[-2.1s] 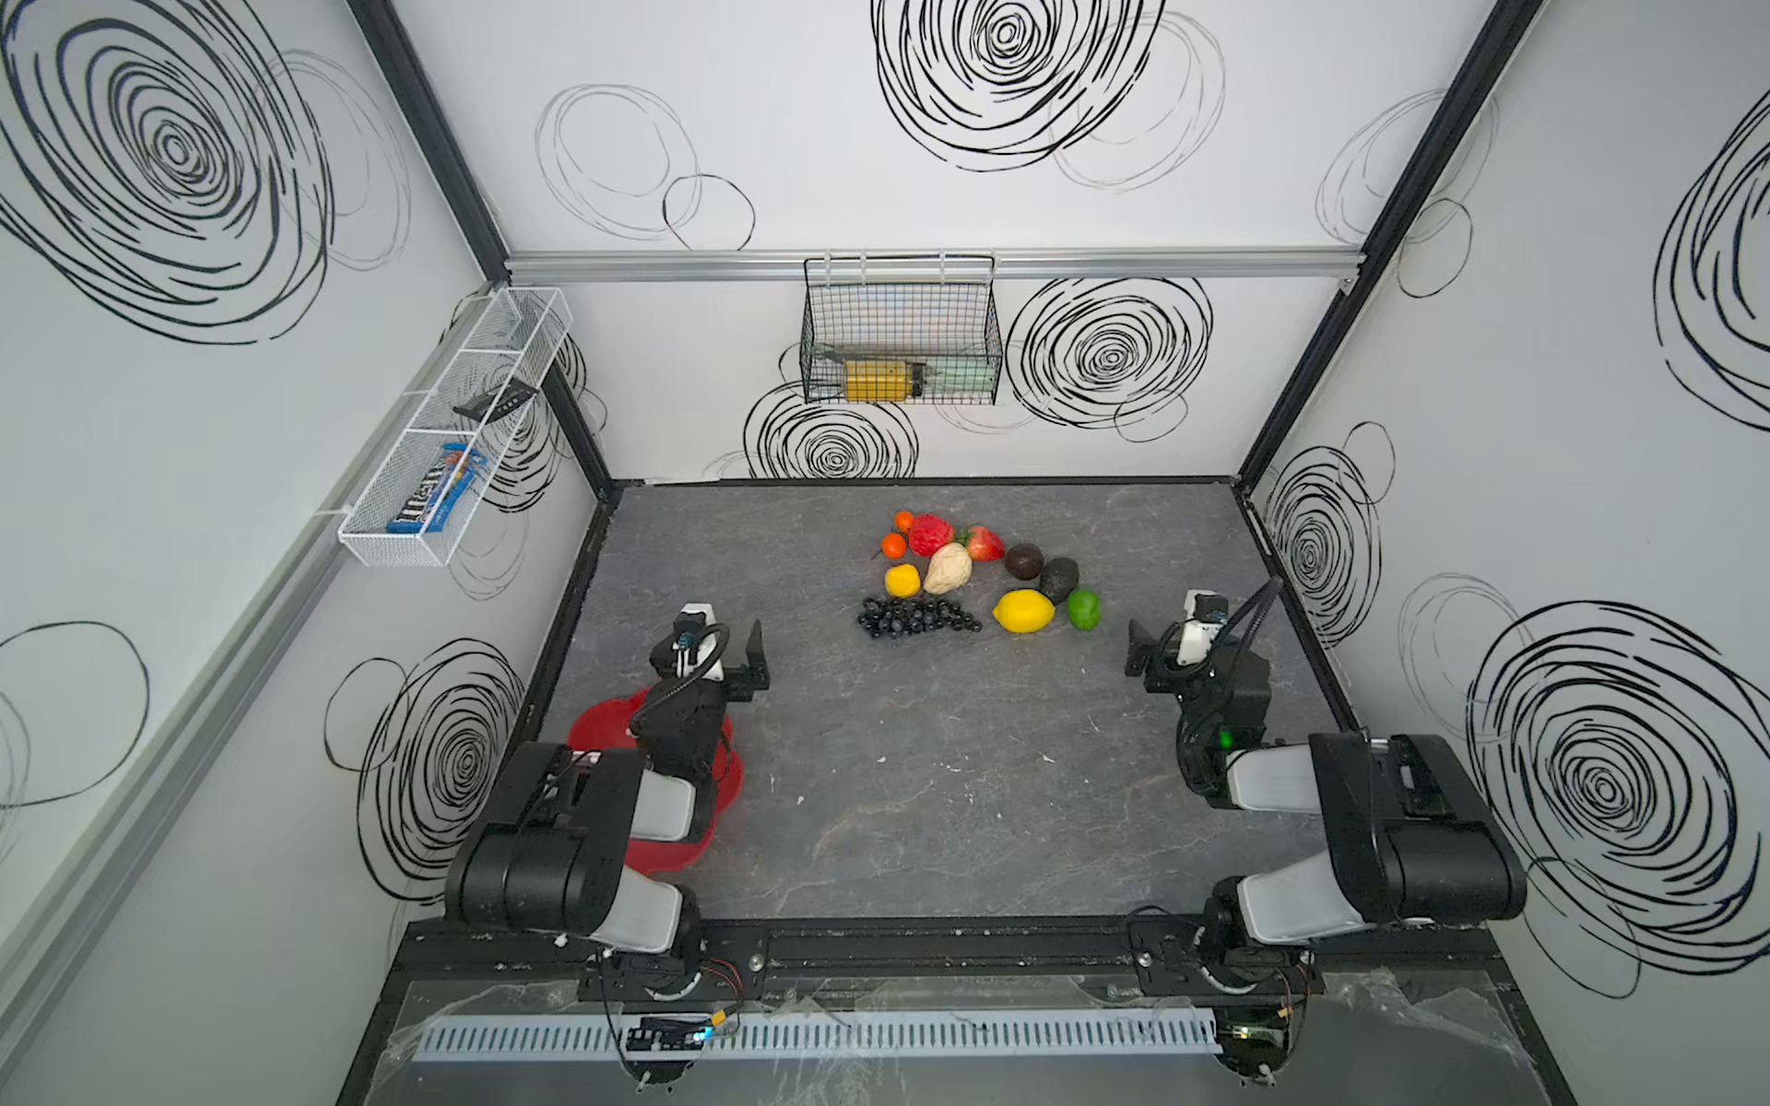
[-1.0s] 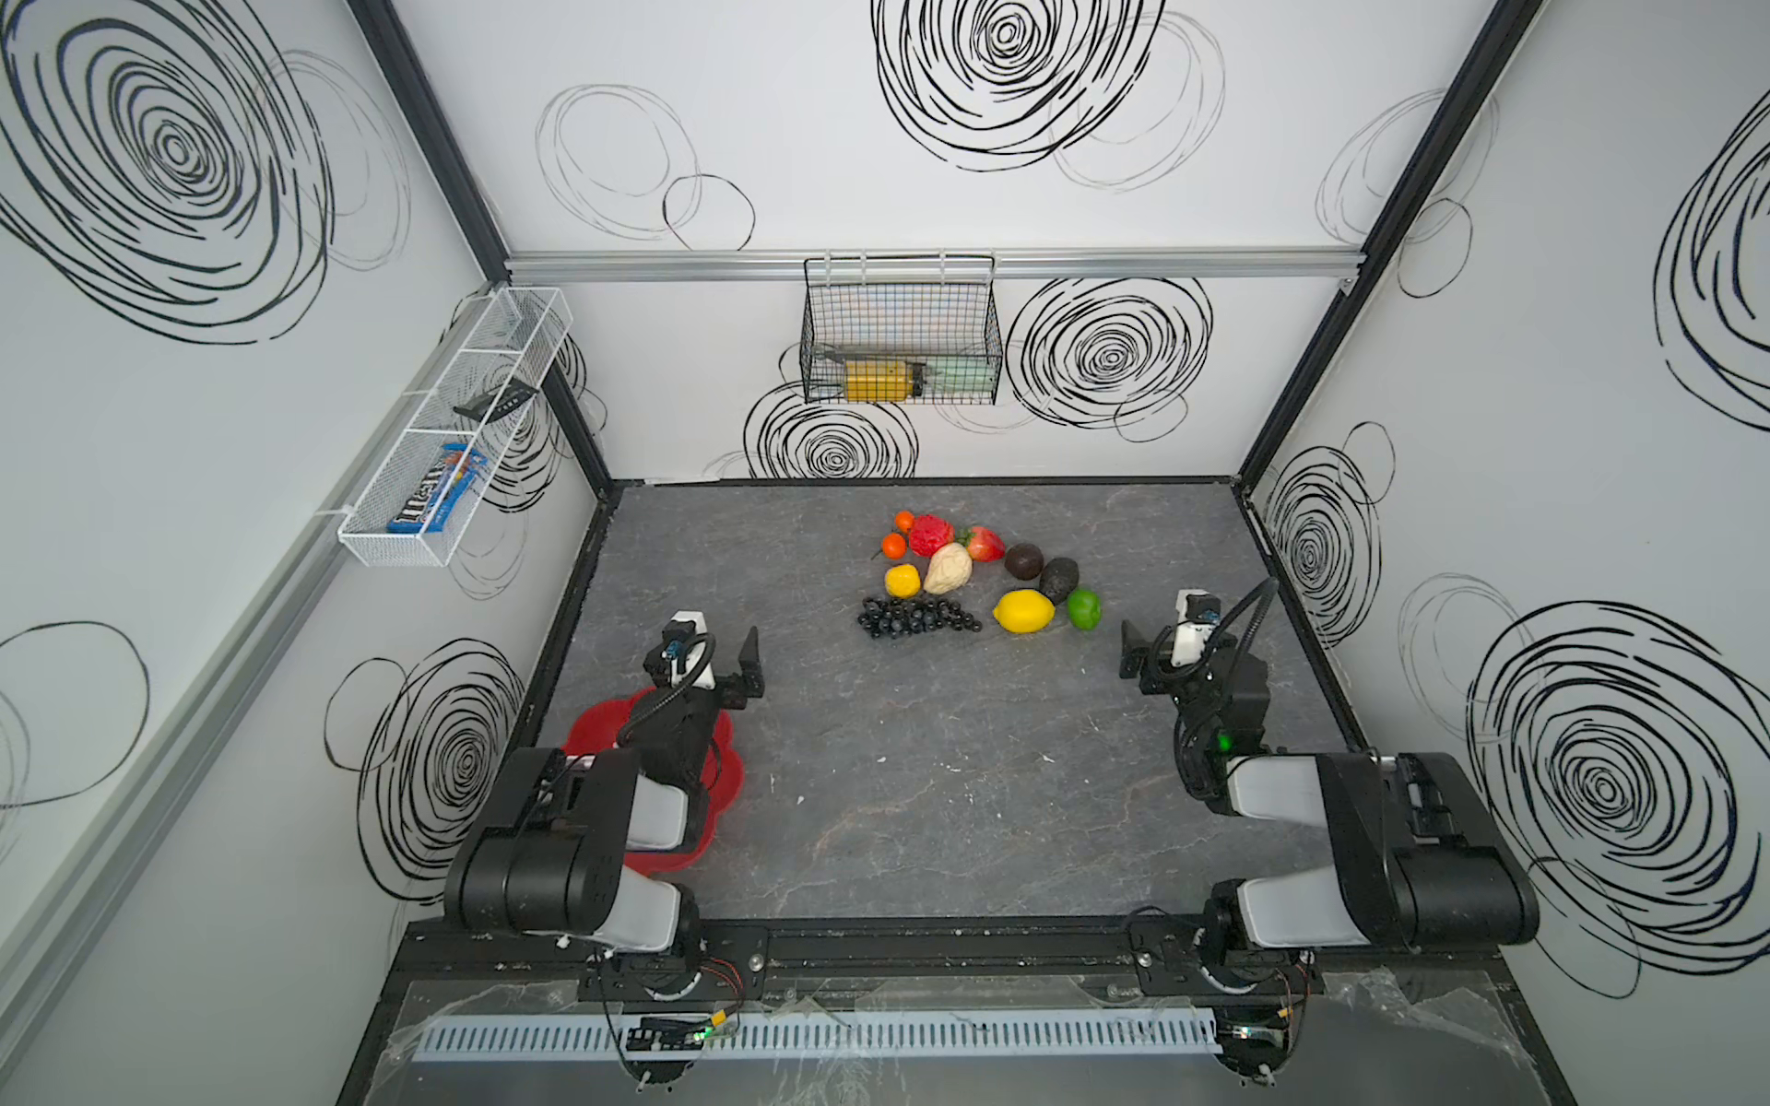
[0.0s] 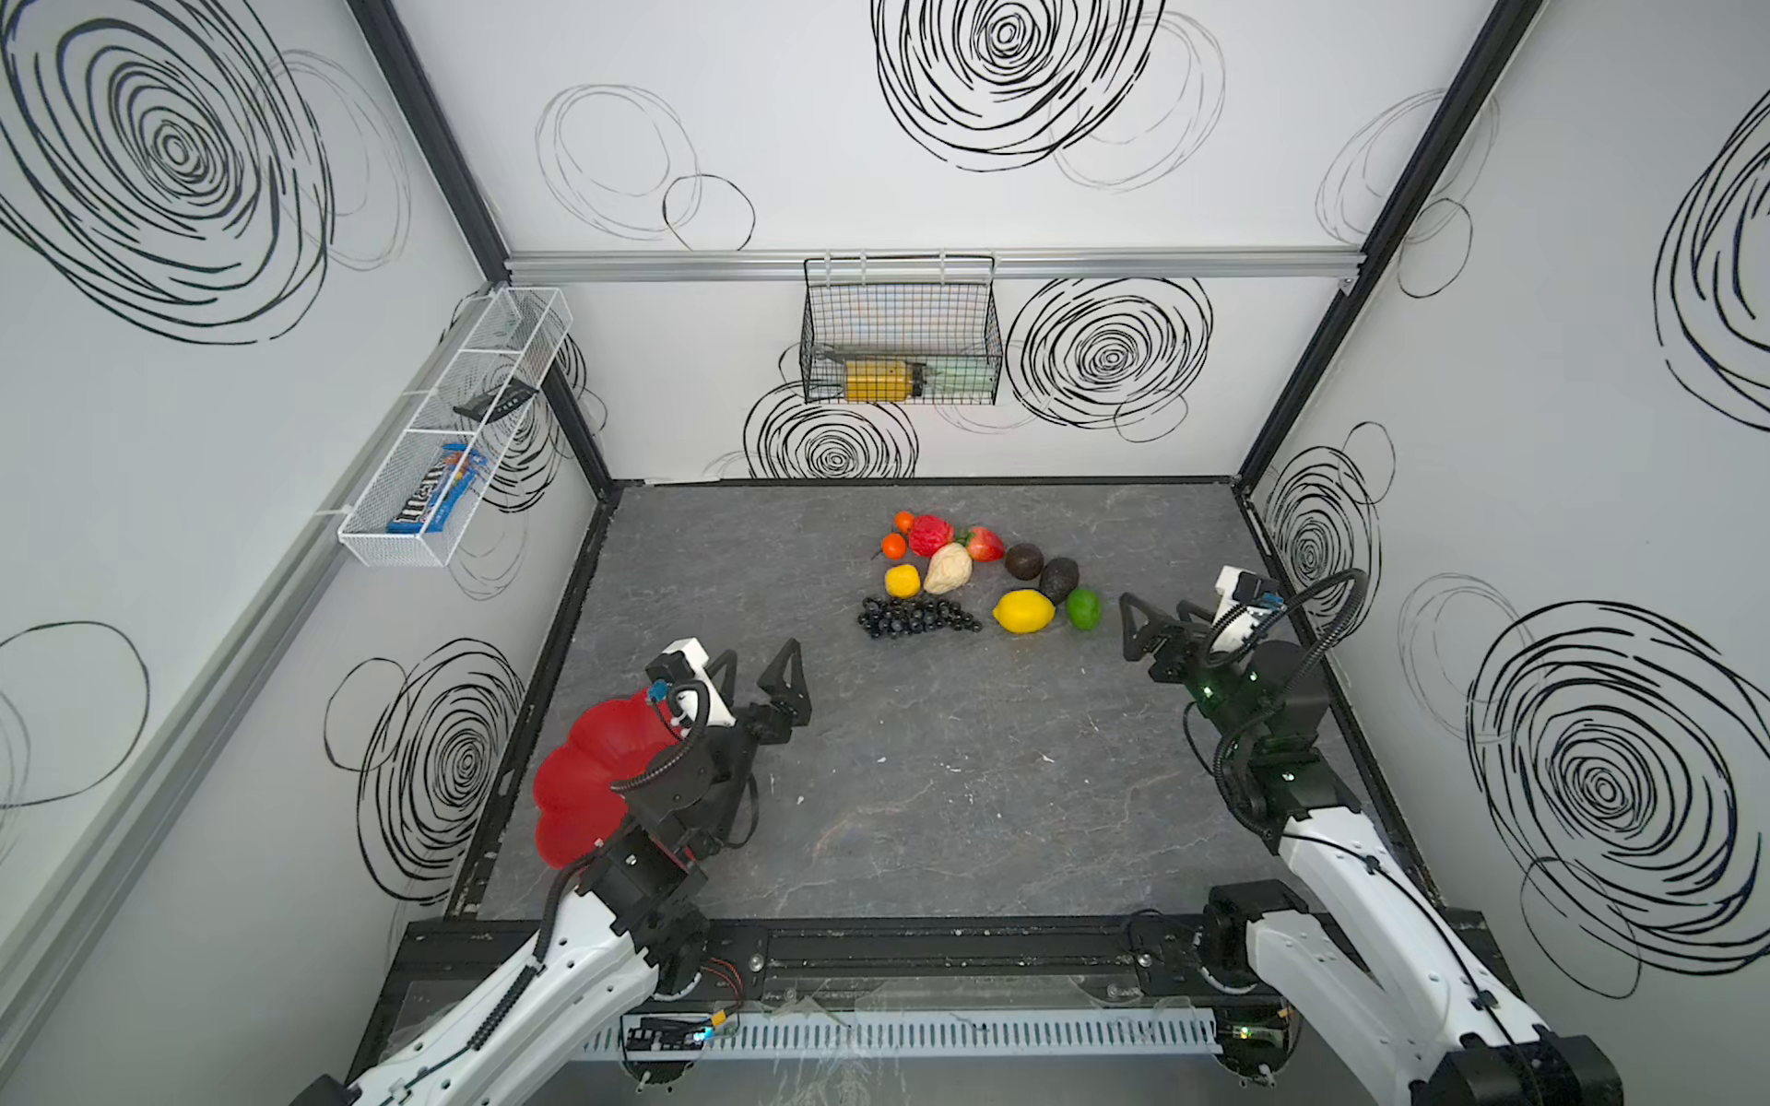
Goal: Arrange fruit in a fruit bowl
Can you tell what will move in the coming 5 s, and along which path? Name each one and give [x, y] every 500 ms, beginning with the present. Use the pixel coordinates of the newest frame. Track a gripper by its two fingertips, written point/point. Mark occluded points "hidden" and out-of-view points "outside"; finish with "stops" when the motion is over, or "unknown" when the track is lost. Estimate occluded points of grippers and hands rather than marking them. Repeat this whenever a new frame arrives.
red flower-shaped bowl: [639, 782] [639, 782] [642, 780] [707, 759] [811, 731] [834, 737] [841, 738] [881, 745] [937, 758] [985, 769] [985, 769]
left gripper: [730, 650]/[794, 639] [713, 683]/[758, 697] [727, 731]/[750, 735] [802, 751]/[814, 757] [893, 744]/[903, 756] [830, 646]/[849, 679] [793, 652]/[813, 693] [827, 673]/[840, 715] [845, 666]/[855, 713] [857, 665]/[864, 715] [836, 691]/[838, 743]
right gripper: [1123, 594]/[1184, 603] [1098, 625]/[1145, 639] [1090, 633]/[1118, 666] [1090, 642]/[1107, 688] [1094, 653]/[1108, 697] [1082, 653]/[1098, 697] [1022, 681]/[1047, 721] [1007, 679]/[1033, 718] [1043, 650]/[1062, 689] [1076, 620]/[1087, 657] [1096, 588]/[1082, 617]

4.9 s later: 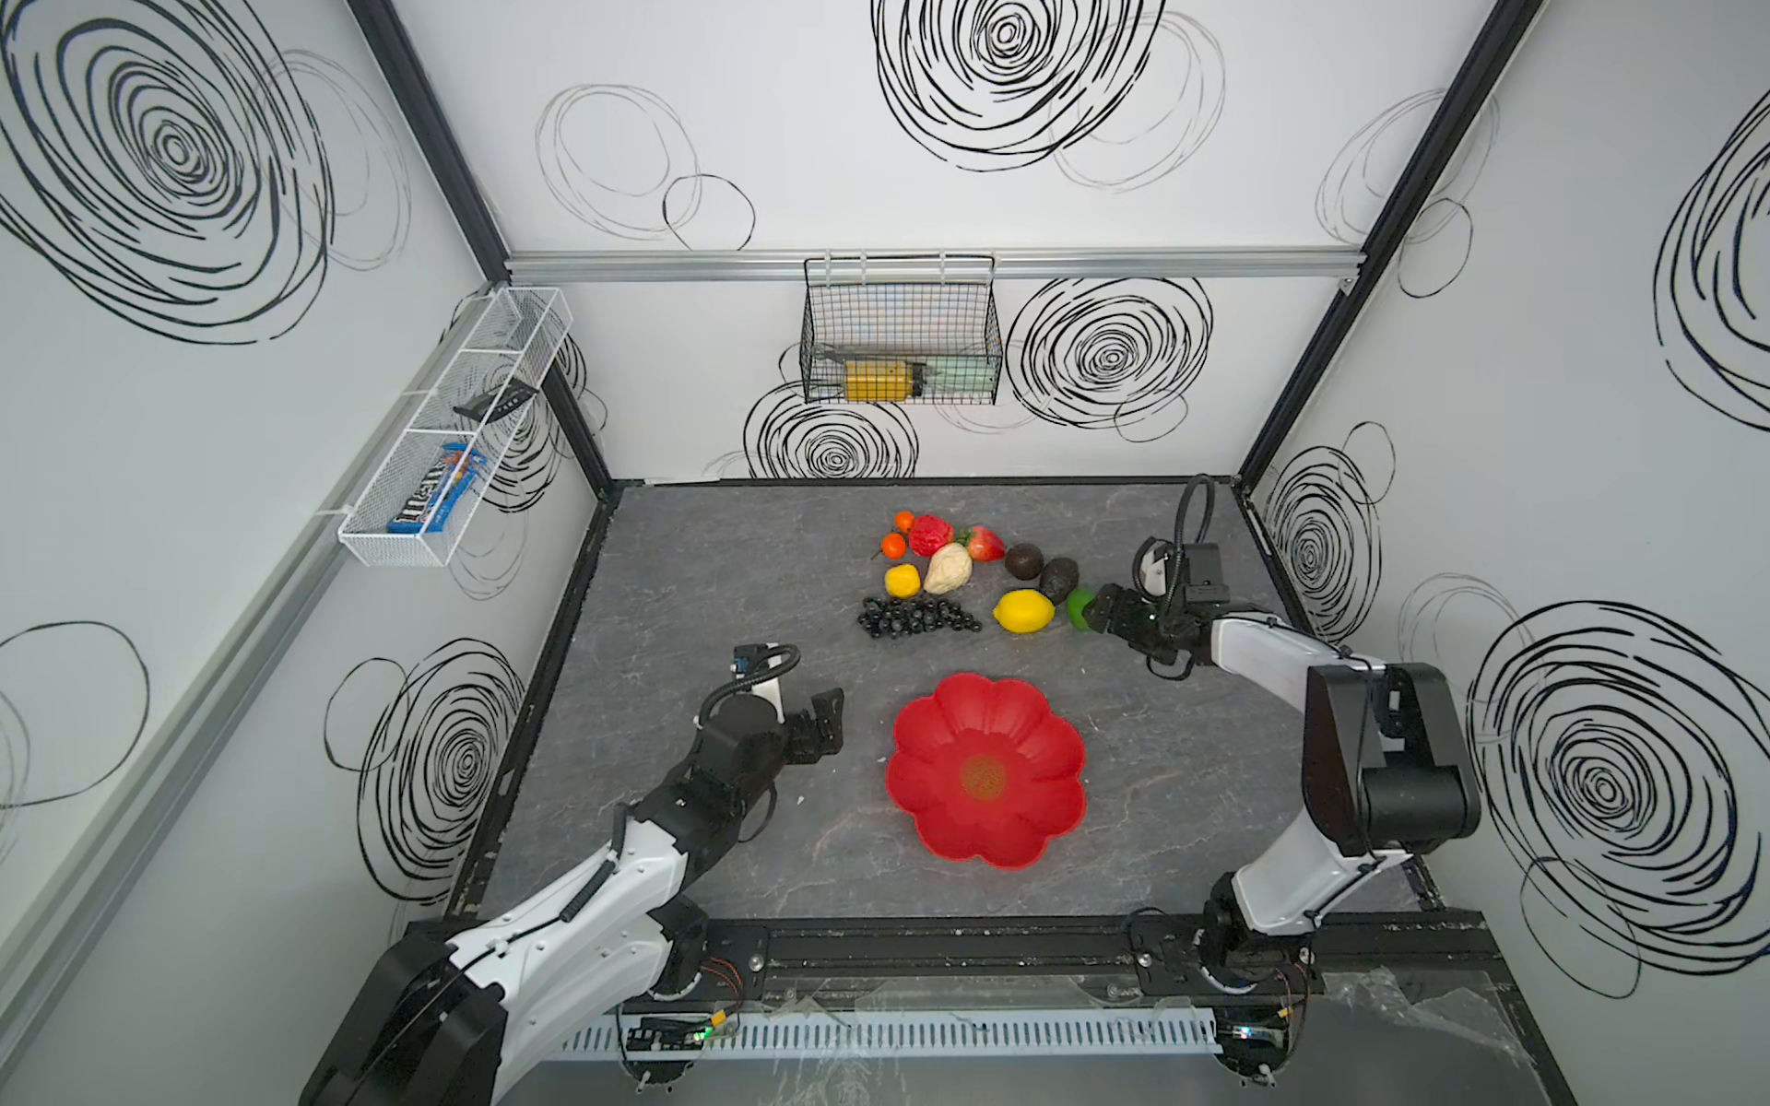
large yellow lemon: [1023, 611] [1023, 611] [1023, 611] [1023, 611] [1020, 607] [1015, 603] [1010, 609] [974, 640] [960, 687] [957, 719] [949, 721]
left gripper: [835, 691]/[838, 744] [844, 686]/[841, 741] [844, 686]/[841, 741] [846, 686]/[844, 741] [846, 688]/[844, 741] [846, 688]/[844, 741] [853, 689]/[849, 741] [890, 691]/[877, 743] [921, 701]/[902, 752] [946, 711]/[923, 760] [957, 710]/[941, 756]
right gripper: [1098, 589]/[1084, 617] [1081, 583]/[1065, 617] [1023, 583]/[1012, 619] [1012, 582]/[998, 622] [1001, 578]/[987, 618] [1001, 578]/[987, 608] [1002, 585]/[986, 617] [978, 619]/[951, 658] [969, 669]/[941, 712] [968, 702]/[941, 745] [957, 702]/[935, 749]

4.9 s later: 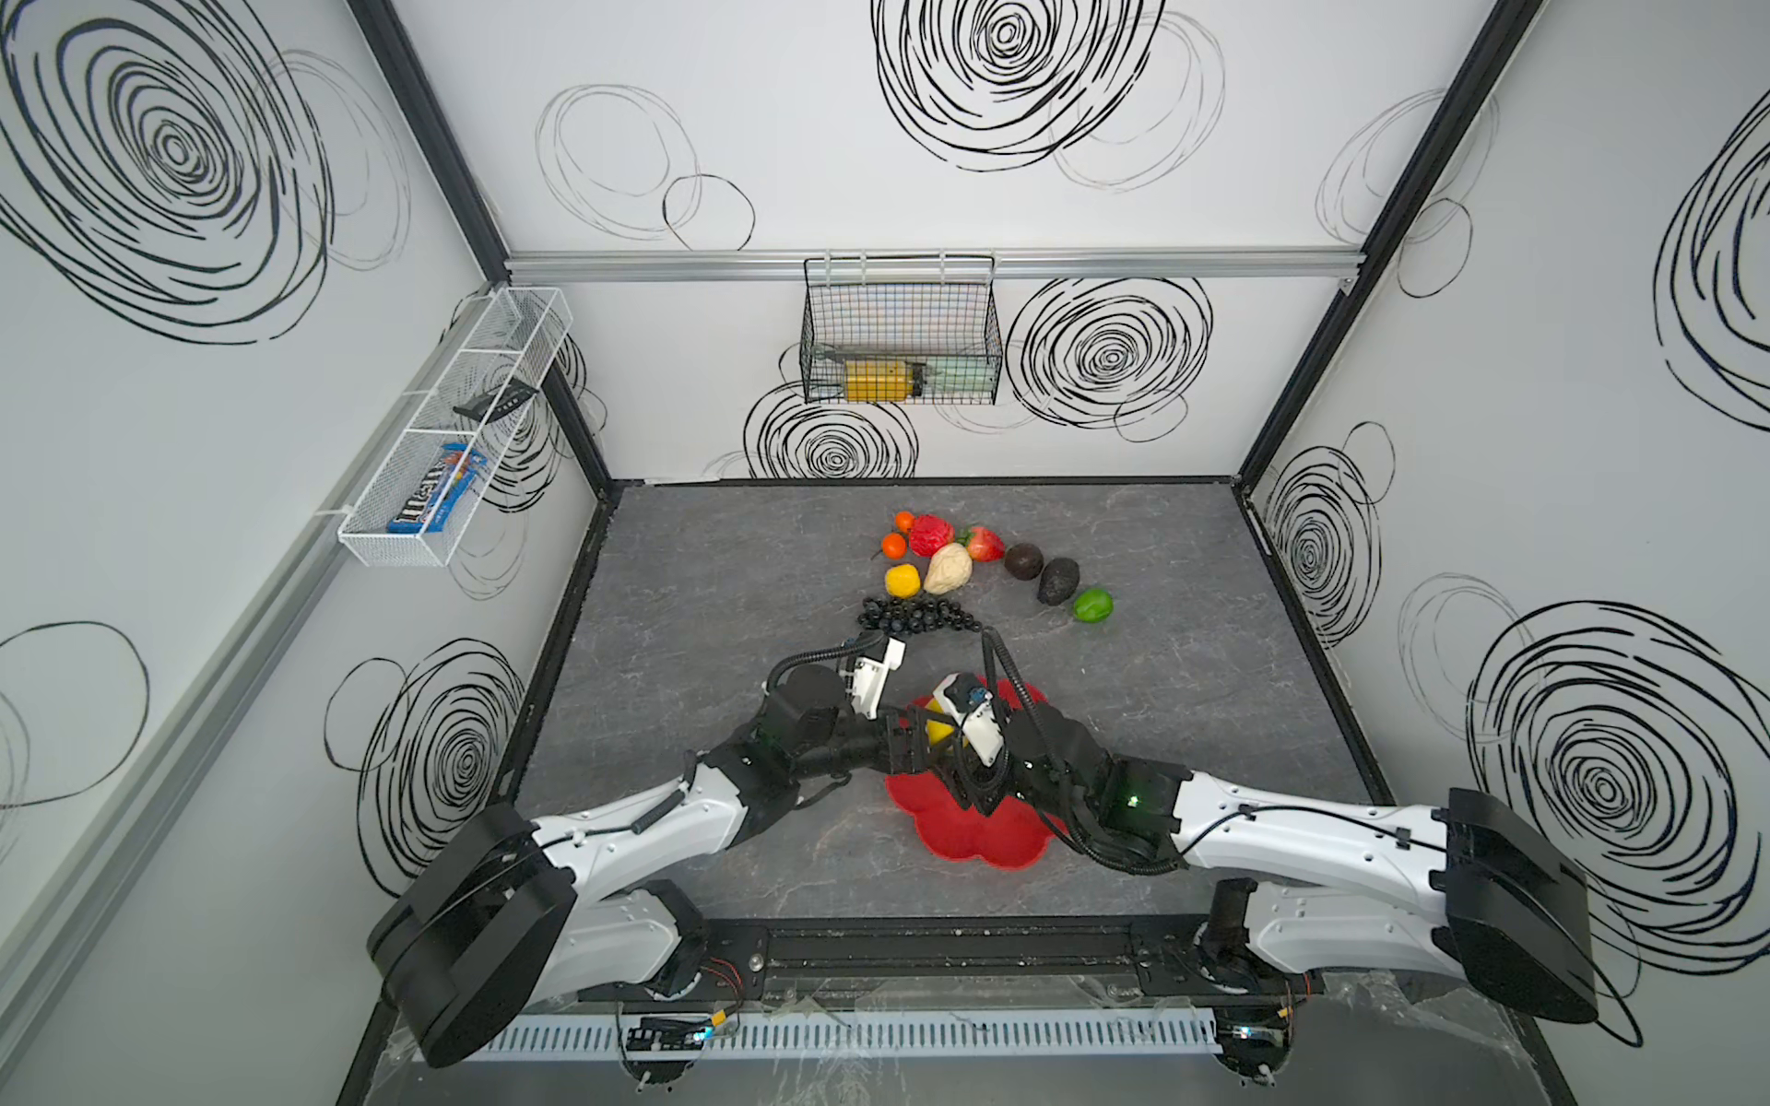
left gripper: [957, 711]/[940, 758] [960, 708]/[946, 749] [983, 706]/[967, 747] [992, 709]/[977, 752] [990, 709]/[976, 754] [988, 706]/[976, 753] [987, 702]/[976, 752] [979, 691]/[965, 741] [899, 658]/[893, 711] [849, 682]/[844, 743] [847, 678]/[844, 741]
right gripper: [957, 702]/[935, 749] [957, 700]/[938, 749] [1019, 695]/[1029, 758] [1055, 688]/[1070, 751] [1057, 690]/[1073, 753] [1053, 695]/[1071, 755] [1048, 700]/[1070, 758] [1051, 675]/[1070, 733] [1062, 608]/[1070, 650] [1059, 555]/[1045, 595] [1056, 551]/[1046, 598]

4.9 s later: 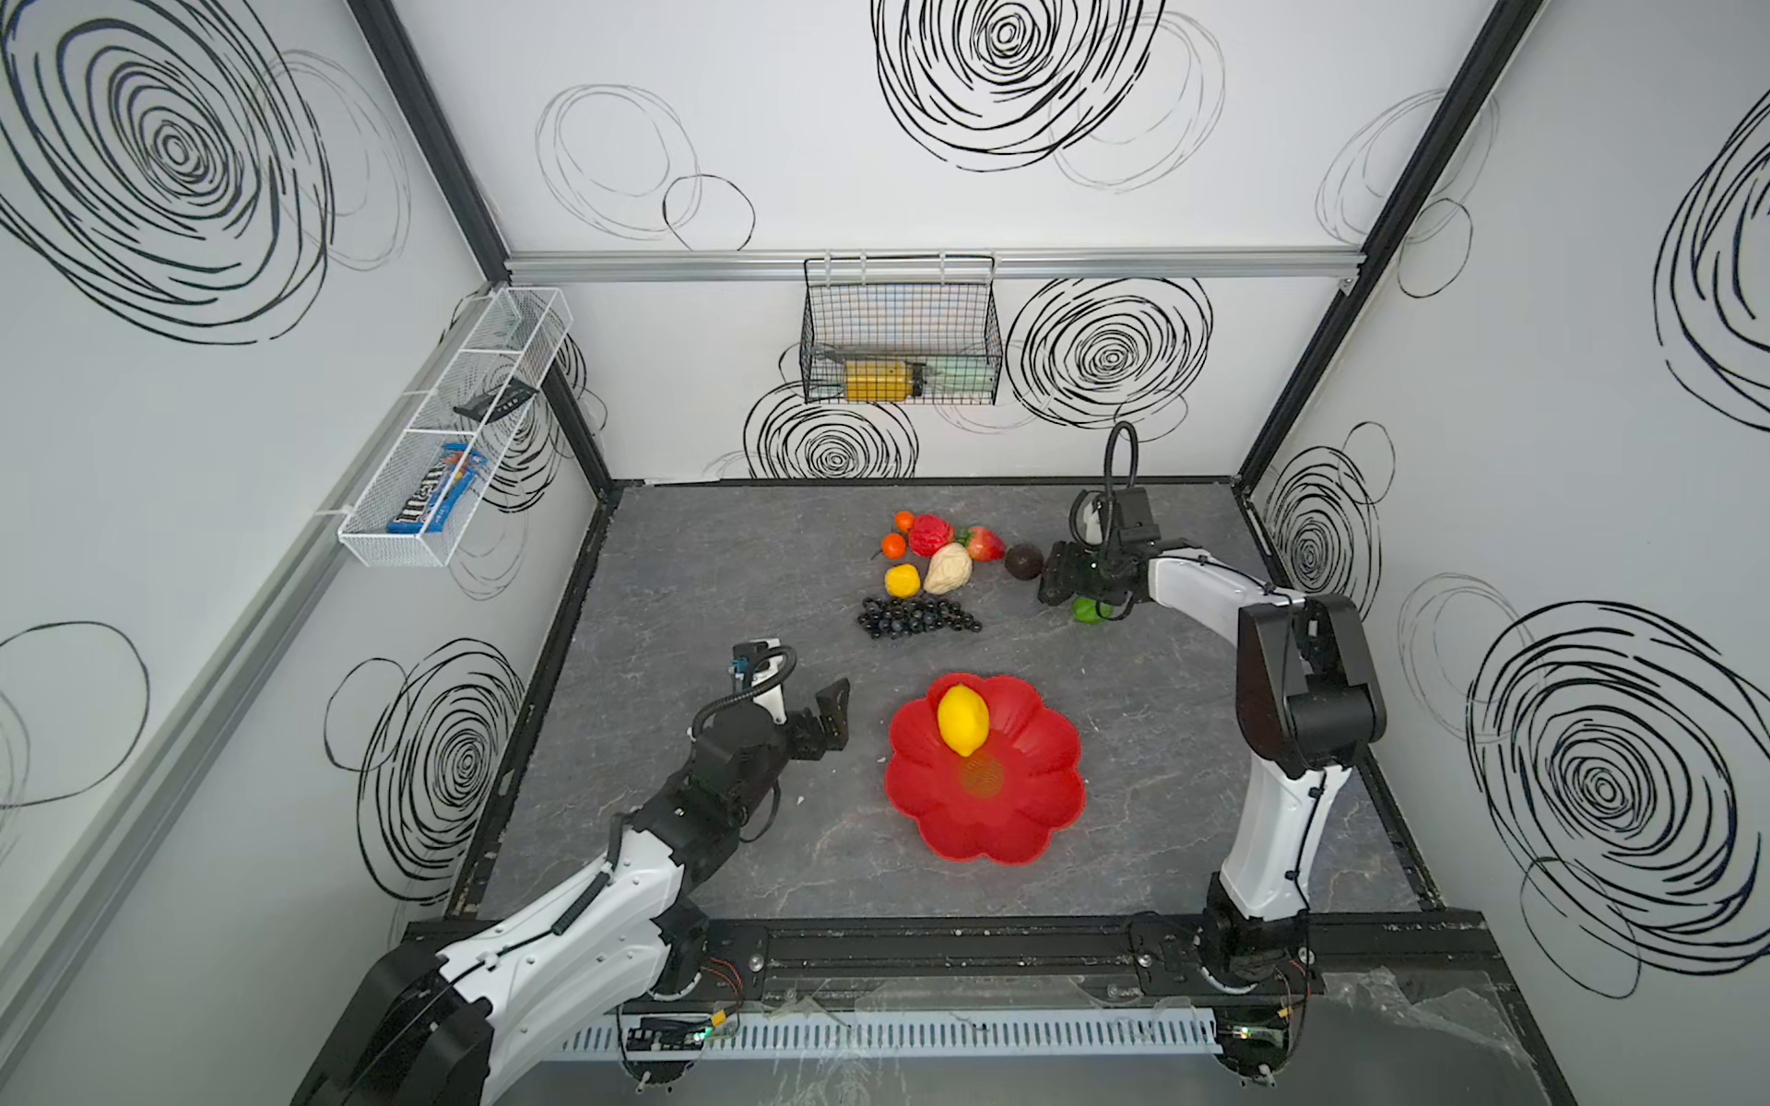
dark avocado: [1059, 581] [1057, 581] [1058, 581] [1059, 579] [1057, 583] [1021, 622] [997, 639] [978, 653] [974, 653] [969, 657] [952, 696]
left gripper: [846, 677]/[844, 741] [848, 679]/[845, 741] [849, 680]/[846, 741] [854, 680]/[848, 741] [893, 683]/[874, 749] [996, 697]/[962, 766] [999, 686]/[970, 755] [1000, 675]/[975, 745] [992, 661]/[969, 737] [988, 651]/[963, 700] [974, 683]/[945, 727]
right gripper: [1057, 550]/[1045, 597] [1054, 552]/[1049, 599] [1055, 556]/[1053, 598] [1058, 557]/[1055, 597] [1054, 561]/[1057, 600] [1023, 600]/[1021, 641] [1002, 618]/[1001, 658] [985, 633]/[985, 672] [985, 633]/[985, 672] [989, 635]/[998, 683] [1041, 640]/[1070, 688]

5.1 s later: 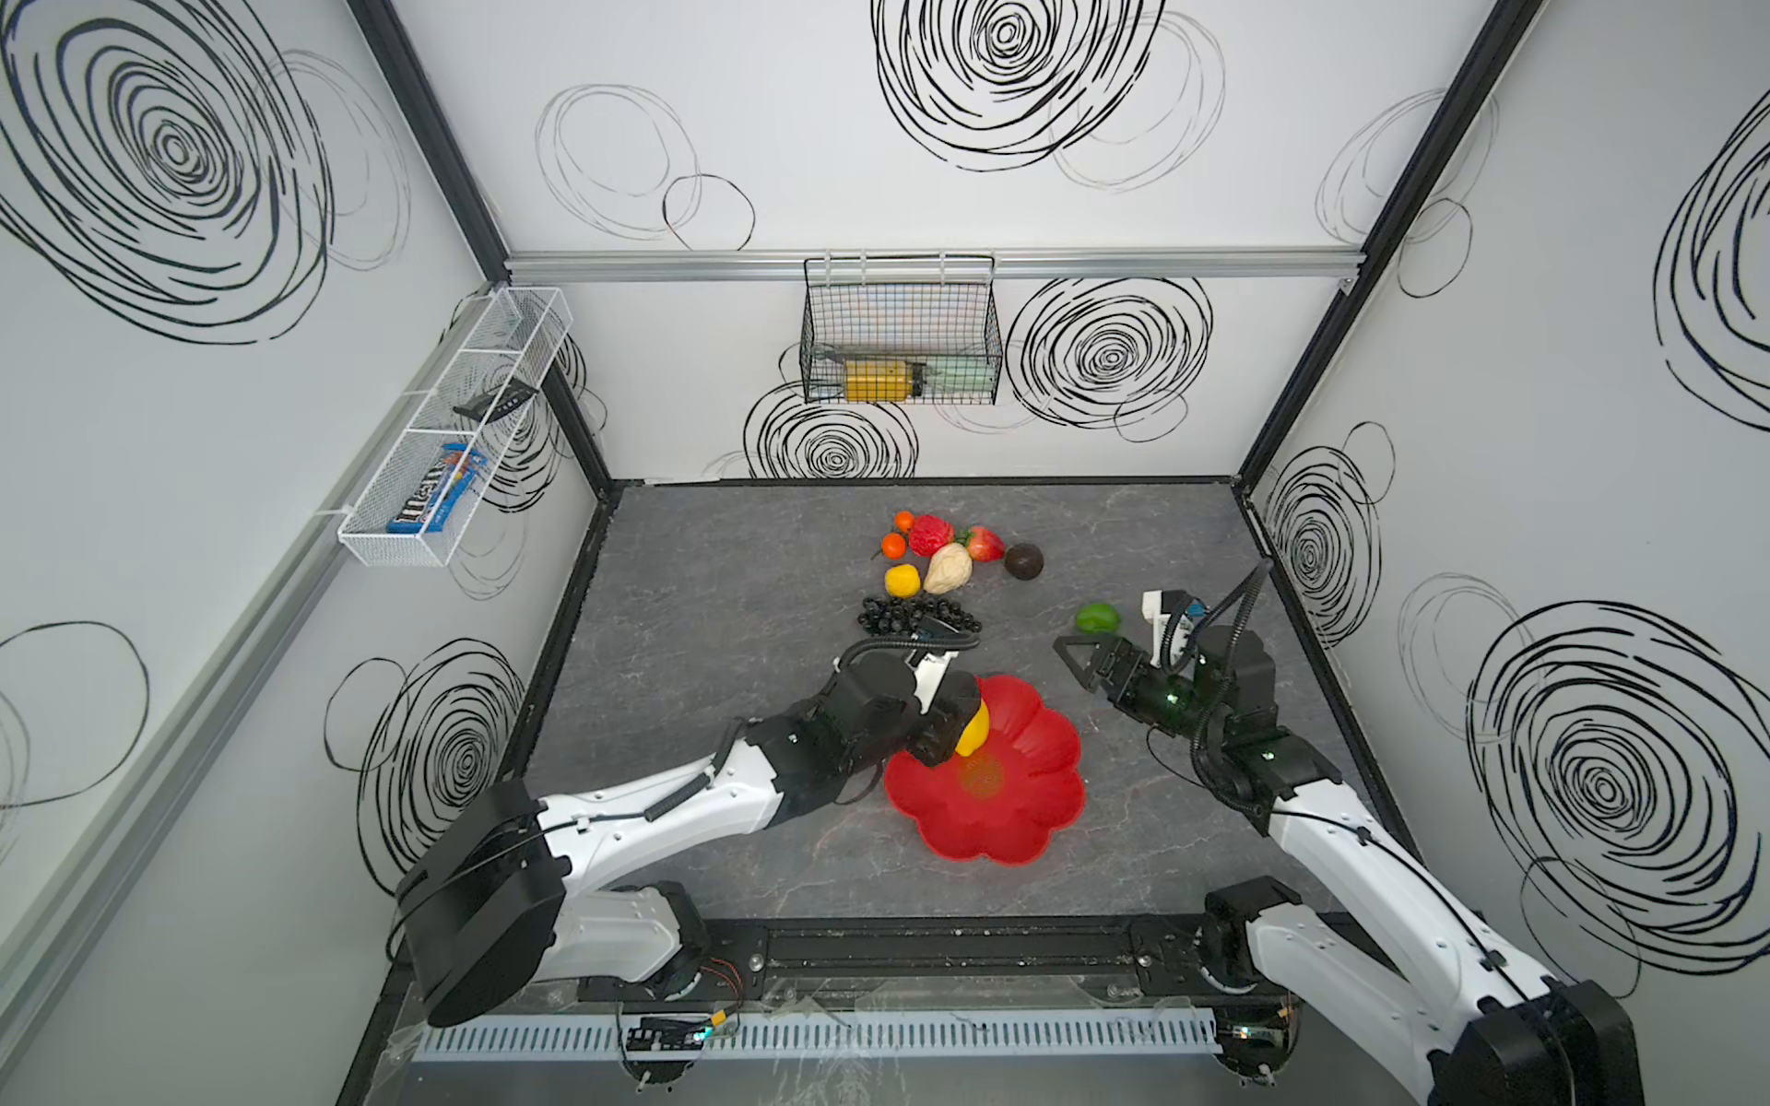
dark avocado: [949, 705] [939, 747] [938, 758] [940, 758] [938, 763] [938, 763] [938, 763] [938, 762] [938, 758] stops
left gripper: [971, 691]/[940, 735] [963, 737]/[930, 777] [962, 747]/[932, 788] [968, 747]/[938, 791] [968, 744]/[926, 807] [973, 760]/[928, 813] [970, 791]/[931, 838] [964, 788]/[925, 835] [960, 774]/[917, 819] [958, 757]/[915, 800] [945, 740]/[907, 786]

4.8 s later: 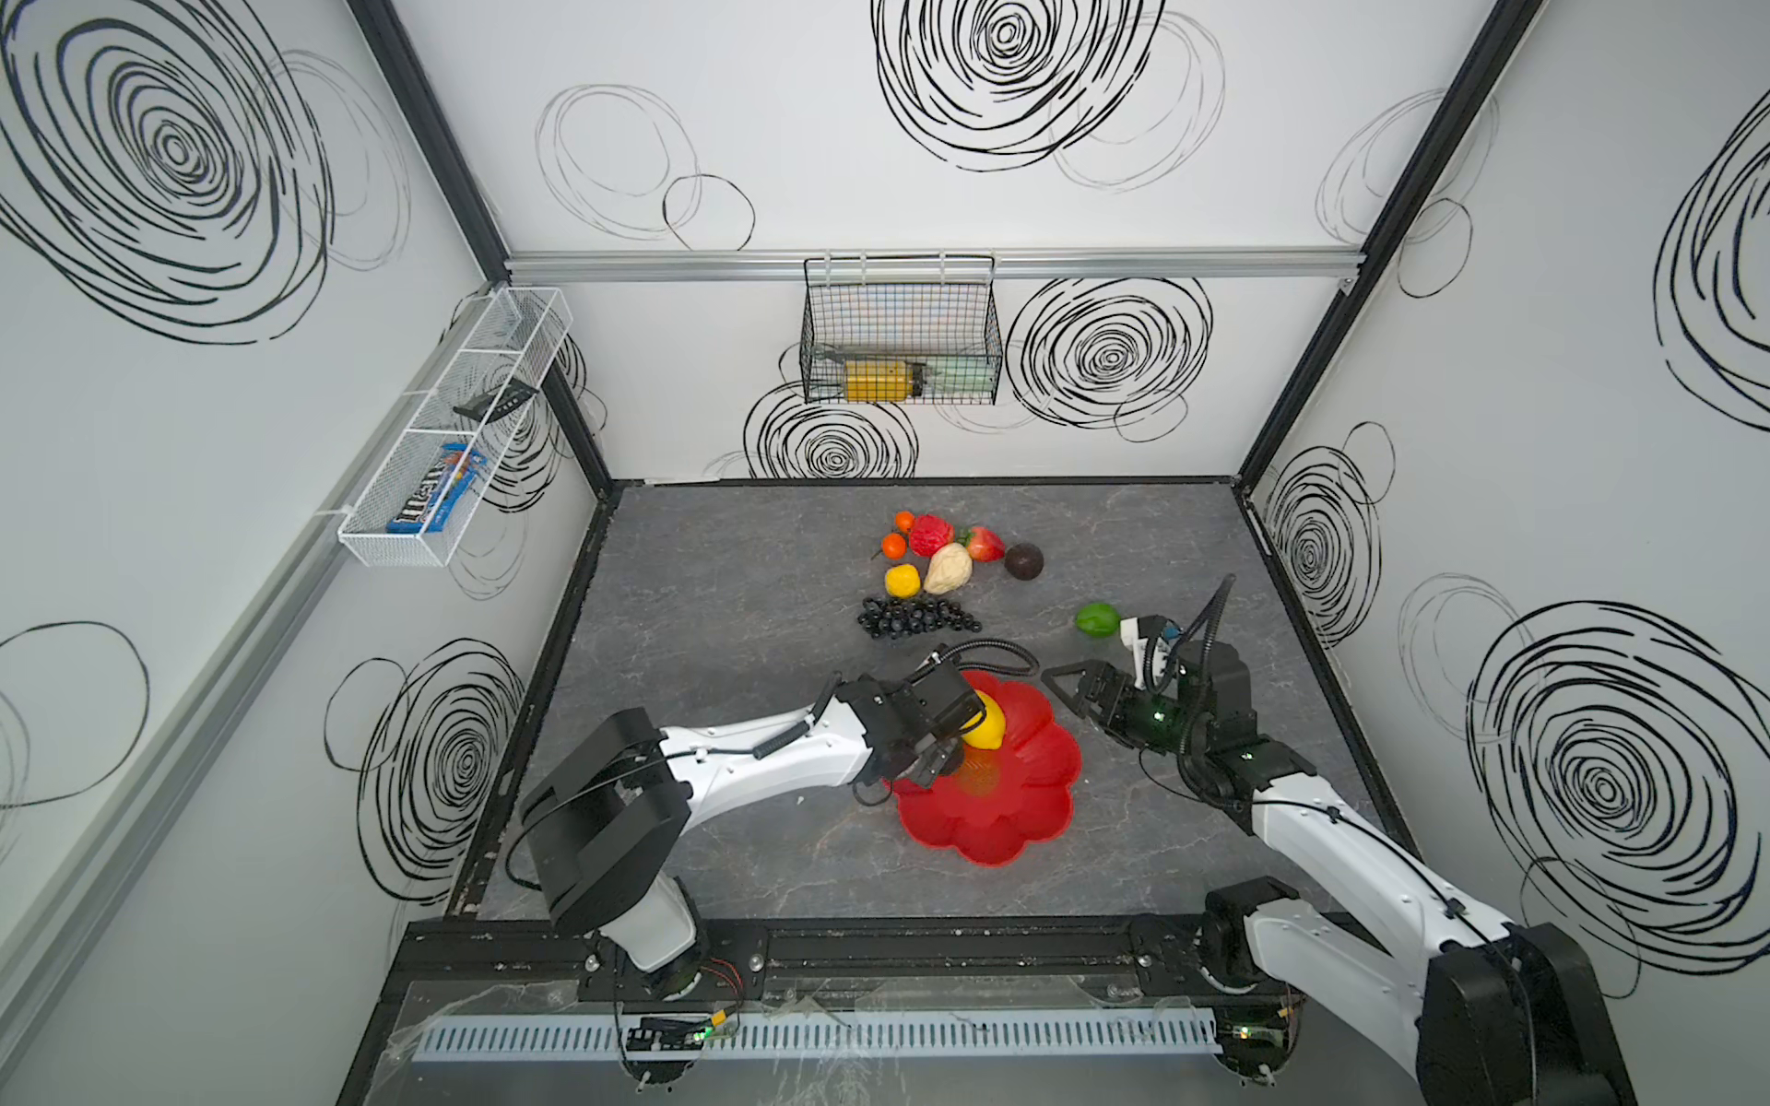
round dark purple fruit: [1023, 561] [1023, 561] [1023, 561] [1023, 561] [1023, 561] [1025, 562] [1028, 564] [1031, 566] [1011, 607] [978, 669] [959, 706]
left gripper: [960, 744]/[918, 785] [922, 733]/[891, 786] [885, 723]/[863, 787] [865, 715]/[847, 787] [869, 716]/[850, 787] [872, 719]/[852, 791] [874, 720]/[853, 792] [876, 721]/[854, 793] [908, 702]/[876, 768] [929, 684]/[893, 740] [935, 680]/[899, 730]
right gripper: [1043, 672]/[1079, 716] [1048, 624]/[1066, 665] [1053, 576]/[1053, 614] [1051, 541]/[1039, 579] [1037, 533]/[1026, 573] [1030, 538]/[1022, 576] [1033, 541]/[1025, 580] [1036, 544]/[1028, 583] [1017, 586]/[1012, 625] [985, 651]/[982, 688] [967, 689]/[965, 725]

